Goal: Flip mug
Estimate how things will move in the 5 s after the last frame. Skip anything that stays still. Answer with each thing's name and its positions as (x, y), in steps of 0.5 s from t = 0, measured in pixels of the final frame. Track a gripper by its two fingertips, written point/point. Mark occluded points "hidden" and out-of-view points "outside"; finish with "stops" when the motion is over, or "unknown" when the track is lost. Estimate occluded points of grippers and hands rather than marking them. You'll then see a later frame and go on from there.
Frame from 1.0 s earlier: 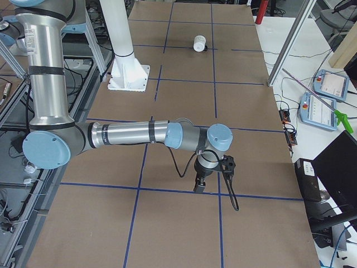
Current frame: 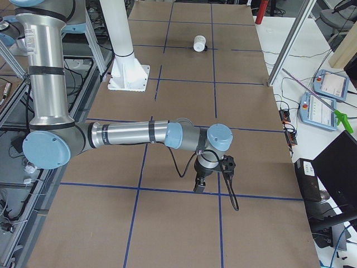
white mug: (200, 44) (200, 44) (200, 44) (200, 44) (200, 44) (200, 44) (199, 44) (199, 44) (200, 45) (202, 46) (201, 52)
right gripper: outside outside outside (200, 28)/(200, 26) (201, 31)/(201, 31) (202, 34)/(201, 34) (201, 36)/(200, 37) (200, 39)/(199, 39) (201, 41)/(200, 41) (203, 42)/(203, 42) (203, 50)/(203, 49)

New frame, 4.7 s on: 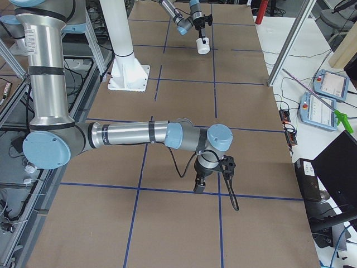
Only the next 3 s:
white mug: (203, 46) (200, 55) (198, 63) (195, 72) (195, 74) stops
right gripper: (204, 43)/(204, 42) (202, 54)/(202, 53) (200, 64)/(200, 63) (199, 75)/(199, 73) (200, 71)/(200, 68) (202, 58)/(202, 55) (207, 27)/(206, 25)

